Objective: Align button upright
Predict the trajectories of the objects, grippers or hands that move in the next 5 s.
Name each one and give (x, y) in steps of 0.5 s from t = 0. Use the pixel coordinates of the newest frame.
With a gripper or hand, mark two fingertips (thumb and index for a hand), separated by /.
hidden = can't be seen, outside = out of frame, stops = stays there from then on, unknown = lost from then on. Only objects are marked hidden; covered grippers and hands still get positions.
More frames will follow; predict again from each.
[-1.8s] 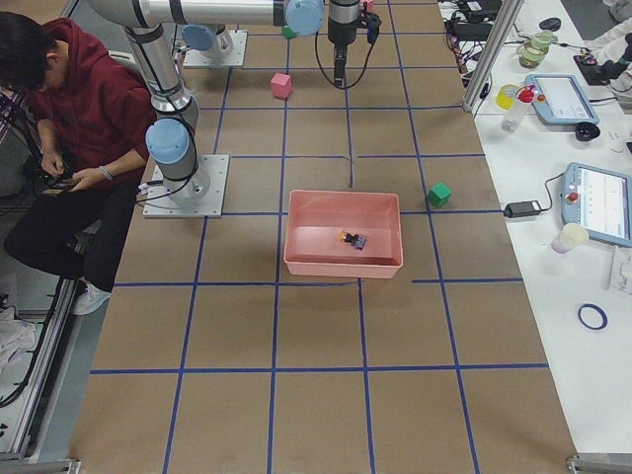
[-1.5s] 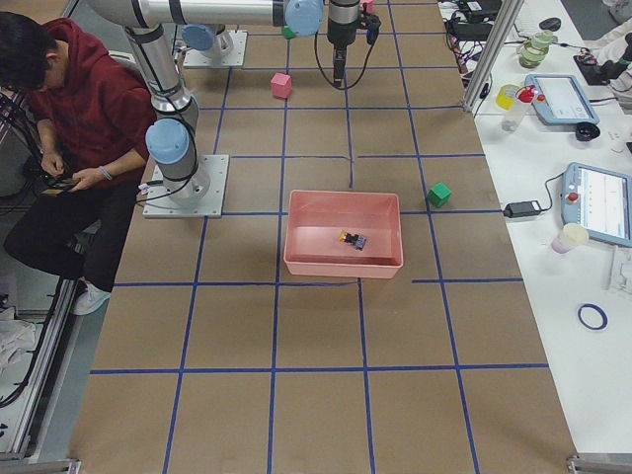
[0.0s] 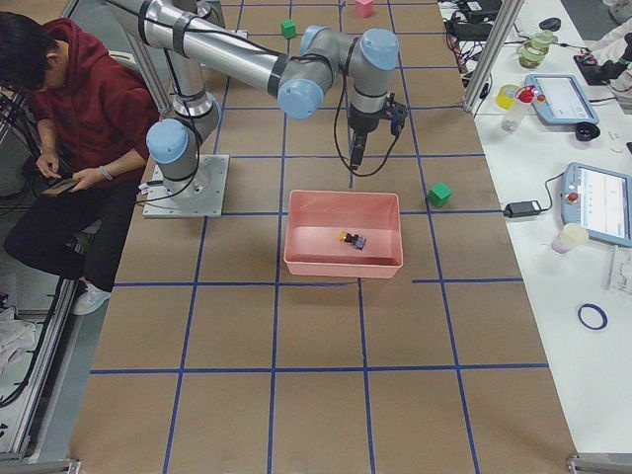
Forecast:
yellow-capped push button: (353, 240) (353, 240) (353, 240) (353, 240) (353, 239) (357, 235) (360, 231) (377, 200) (386, 162) (388, 125) (385, 106)
robot's right gripper: (357, 146)/(353, 169) (356, 197)/(352, 219) (349, 220)/(344, 242) (346, 226)/(340, 249) (344, 229)/(339, 252) (343, 236)/(340, 250) (348, 234)/(346, 245) (363, 202)/(362, 213) (378, 156)/(378, 166) (380, 124)/(380, 132) (371, 103)/(372, 110)

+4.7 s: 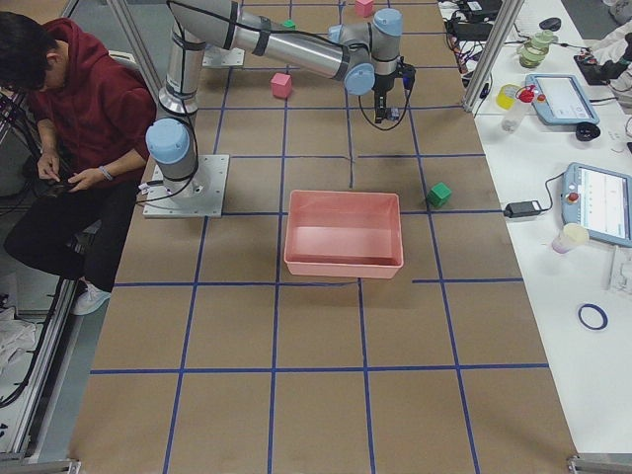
yellow-capped push button: (388, 114) (384, 103) (379, 92) (375, 94) (371, 99) stops
hand on the left: (56, 172)/(59, 181) (59, 171)/(61, 179) (61, 171)/(62, 177) (62, 171)/(59, 177) (64, 171)/(56, 177) (62, 171)/(56, 177) (60, 171)/(56, 177) (59, 170)/(58, 176) (65, 167)/(67, 173) (68, 165)/(72, 170) (69, 163)/(73, 167)
robot's left gripper: outside outside outside outside outside outside/(343, 9) (347, 25)/(348, 38) (349, 60)/(353, 71) (354, 86)/(358, 96) (362, 93)/(365, 107) (367, 98)/(368, 113)
robot's right gripper: (377, 115)/(378, 123) (369, 100)/(370, 106) (371, 93)/(371, 99) (366, 97)/(366, 103) (362, 99)/(363, 107) (367, 83)/(368, 98) (373, 87)/(371, 104) (363, 78)/(360, 96) (339, 66)/(336, 83) (331, 73)/(327, 89) (338, 78)/(332, 95)

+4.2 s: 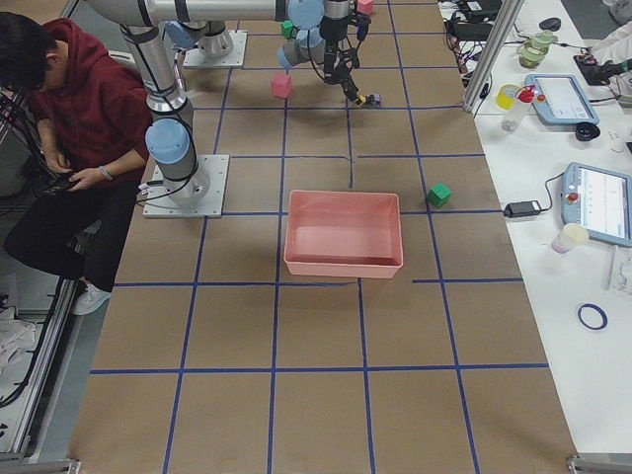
yellow-capped push button: (370, 100) (371, 100) (373, 100) (375, 97) (373, 92) (362, 84) (352, 77) (352, 87) (350, 92) stops
hand on the left: (68, 166)/(71, 171) (69, 164)/(72, 168) (69, 163)/(74, 166) (69, 161)/(74, 165) (66, 163)/(70, 168) (62, 168)/(62, 174) (58, 173)/(54, 181) (63, 169)/(59, 177) (65, 167)/(59, 175) (65, 166)/(55, 175) (65, 166)/(52, 175)
robot's left gripper: (358, 91)/(362, 102) (366, 96)/(367, 110) (369, 97)/(369, 111) (373, 98)/(373, 104) (378, 87)/(378, 93) (363, 70)/(365, 75) (344, 78)/(350, 81) (347, 88)/(354, 91) (349, 93)/(356, 95) (346, 94)/(354, 97) (347, 81)/(365, 87)
robot's right gripper: (331, 66)/(328, 83) (336, 79)/(330, 96) (341, 72)/(335, 90) (346, 68)/(339, 86) (345, 68)/(338, 86) (345, 68)/(338, 86) (345, 68)/(339, 86) (345, 70)/(338, 88) stops

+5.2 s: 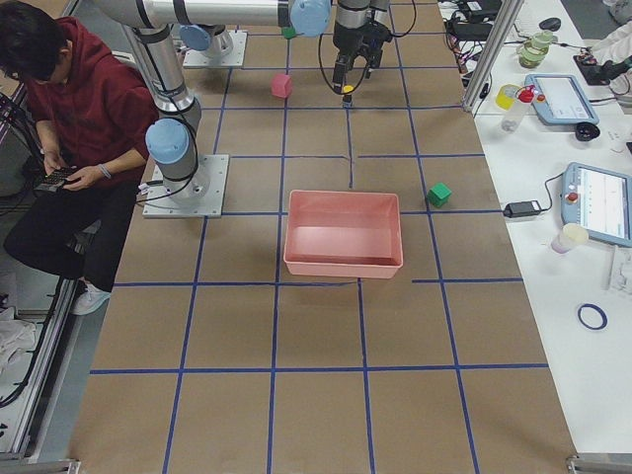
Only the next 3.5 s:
hand on the left: (65, 166)/(51, 175) (64, 166)/(50, 175) (64, 167)/(48, 175) (66, 186)/(51, 198) (73, 221)/(57, 243) outside outside outside
hand on the right: (66, 178)/(62, 187) (65, 180)/(61, 189) (65, 182)/(60, 191) (63, 204)/(61, 217) (62, 245)/(65, 264) outside outside outside
robot's left gripper: (351, 70)/(367, 77) (350, 34)/(358, 44) (340, 7)/(338, 18) outside/(343, 5) outside/(341, 0) outside outside outside
robot's right gripper: (344, 73)/(338, 91) (346, 72)/(339, 90) (353, 72)/(346, 90) (359, 71)/(352, 90) (361, 75)/(356, 93) (363, 74)/(357, 93) (358, 67)/(353, 85) (339, 60)/(338, 77)

